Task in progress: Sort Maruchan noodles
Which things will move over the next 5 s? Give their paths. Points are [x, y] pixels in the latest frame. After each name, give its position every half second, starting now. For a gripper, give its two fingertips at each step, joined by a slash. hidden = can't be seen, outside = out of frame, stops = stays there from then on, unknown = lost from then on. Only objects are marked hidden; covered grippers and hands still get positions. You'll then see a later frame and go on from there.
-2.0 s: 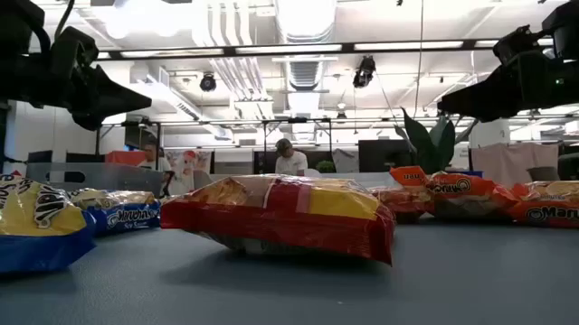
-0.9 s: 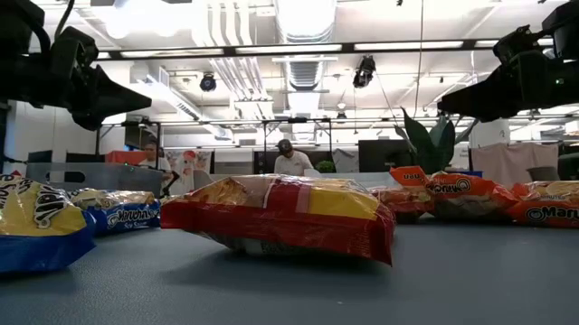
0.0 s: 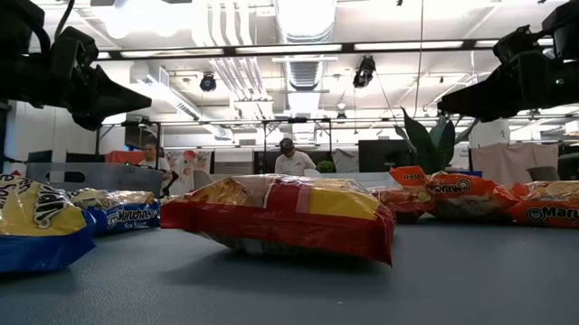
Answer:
robot's left gripper: [150, 105]/[150, 105] [150, 105]/[150, 105] [150, 105]/[150, 105] [153, 79]/[153, 79] [151, 66]/[151, 66] [153, 32]/[153, 32] outside [212, 60]/[212, 60] [153, 85]/[154, 84] [131, 136]/[155, 134] [107, 190]/[136, 203]
robot's right gripper: [443, 119]/[438, 123] [443, 119]/[438, 123] [443, 119]/[438, 123] [441, 110]/[439, 125] [436, 64]/[438, 83] [433, 45]/[437, 61] [418, 55]/[424, 69] [409, 75]/[417, 85] [406, 84]/[415, 93] stops

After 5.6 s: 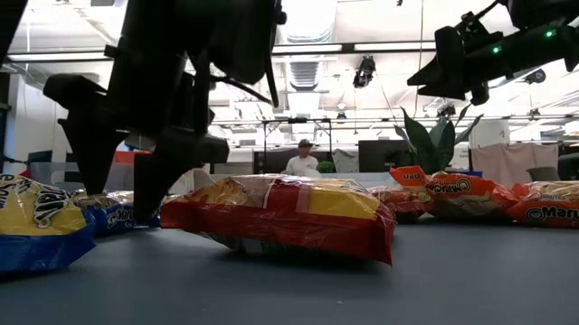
blue Maruchan noodle packet: [113, 211] [105, 210] [98, 209] [91, 206] [85, 201] [83, 194] [86, 183] [88, 172] [179, 103] [241, 72] [257, 100]
blue and yellow noodle packet: [38, 225] [42, 225] [46, 225] stops
robot's left gripper: [93, 197]/[135, 221] [89, 200]/[128, 229] [80, 203]/[110, 227] [80, 199]/[101, 216] [82, 194]/[100, 209] [80, 189]/[94, 201] [83, 179]/[94, 189] [96, 152]/[107, 161] [190, 75]/[203, 75] [238, 58]/[249, 56] [255, 89]/[264, 87]
robot's right gripper: [407, 84]/[416, 92] [407, 84]/[416, 92] [407, 84]/[416, 92] [407, 84]/[416, 92] [407, 84]/[416, 92] [407, 84]/[416, 91] [407, 84]/[416, 91] [407, 84]/[416, 91] [407, 84]/[416, 91] [407, 84]/[416, 92] [410, 98]/[420, 104]

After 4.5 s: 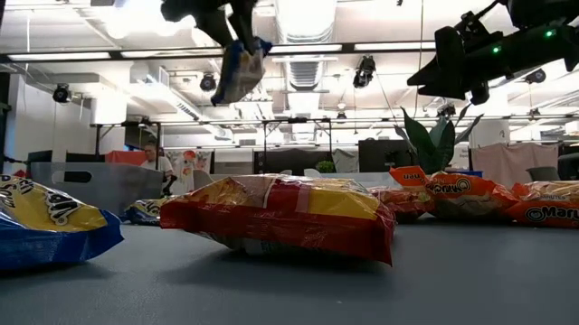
blue Maruchan noodle packet: [241, 72] [257, 100] [267, 129] [255, 129] [248, 142] [256, 154] [259, 159] [263, 161] [267, 157] [272, 169] [274, 183]
robot's left gripper: [238, 58]/[249, 56] [255, 89]/[264, 87] [269, 121]/[277, 118] [247, 109]/[255, 103] [242, 131]/[249, 125] [248, 148]/[256, 143] [254, 156]/[263, 149] [256, 152]/[266, 145] [258, 145]/[269, 138] [263, 153]/[273, 146] [260, 155]/[275, 145]
robot's right gripper: [407, 84]/[416, 92] [410, 98]/[420, 104] [422, 129]/[433, 134] [412, 81]/[423, 92] [410, 52]/[420, 64] [413, 51]/[425, 61] stops

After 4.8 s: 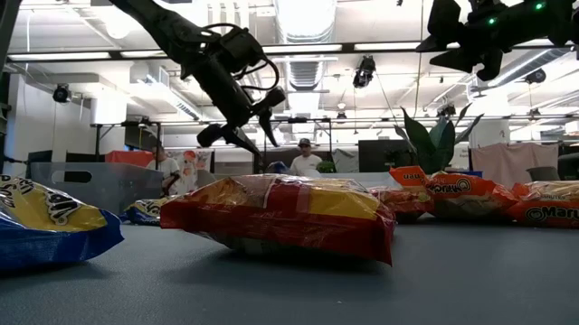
robot's left gripper: [261, 155]/[275, 147] [252, 141]/[262, 138] [246, 173]/[246, 173] [259, 181]/[259, 181] [269, 167]/[269, 167] [262, 126]/[262, 126] [240, 83]/[240, 83] [208, 96]/[208, 96] [207, 96]/[207, 96] [212, 93]/[212, 93] [217, 88]/[217, 88]
robot's right gripper: [415, 51]/[427, 61] [415, 51]/[427, 61] [415, 52]/[428, 61] [415, 52]/[428, 61] [415, 53]/[428, 62] [400, 62]/[414, 69] [384, 68]/[398, 74] [355, 61]/[364, 76] [346, 90]/[351, 97] [358, 151]/[360, 152] [364, 197]/[366, 197]

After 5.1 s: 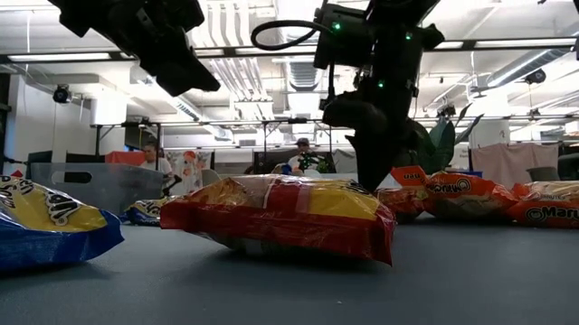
red and yellow noodle packet: [387, 204] [383, 204] [383, 204] [383, 204] [382, 203] [378, 202] [373, 201] [372, 201] [372, 201] [366, 197] [362, 184]
robot's left gripper: [217, 87]/[217, 87] [234, 71]/[234, 71] [293, 102]/[293, 102] [339, 156]/[339, 156] [344, 202]/[344, 202] [334, 223]/[334, 223] [327, 229]/[327, 229] [323, 232]/[323, 232] [325, 230]/[325, 230] [325, 230]/[325, 230] [327, 222]/[327, 222]
robot's right gripper: [364, 198]/[365, 198] [343, 163]/[344, 163] [398, 150]/[399, 151] [400, 167]/[402, 167] [396, 167]/[397, 168] [393, 166]/[400, 170] [380, 164]/[403, 179] [376, 178]/[401, 200] [365, 180]/[389, 205] [335, 184]/[352, 214] [337, 177]/[344, 192]

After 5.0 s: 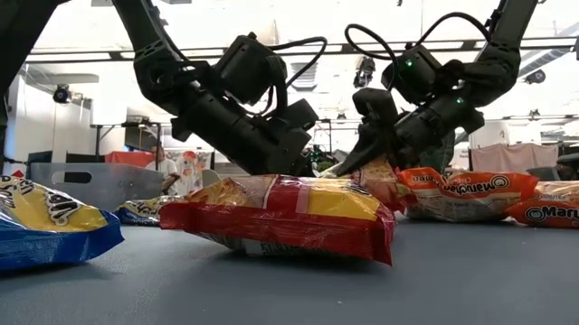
red and yellow noodle packet: [362, 184] [353, 154] [337, 123] [332, 122] [329, 143] [329, 162] [327, 172] [323, 175] [320, 176] [317, 174] [314, 172]
robot's left gripper: [327, 222]/[327, 222] [308, 167]/[308, 167] [270, 66]/[270, 66] [233, 53]/[233, 53] [224, 67]/[224, 67] [225, 75]/[225, 75] stops
robot's right gripper: [337, 177]/[344, 192] [331, 139]/[336, 152] [326, 106]/[333, 115] [322, 110]/[332, 112] [318, 138]/[328, 138] [318, 149]/[329, 149] [315, 162]/[326, 161] [308, 170]/[327, 168] [295, 165]/[318, 165] [299, 139]/[323, 139] [303, 105]/[322, 111]

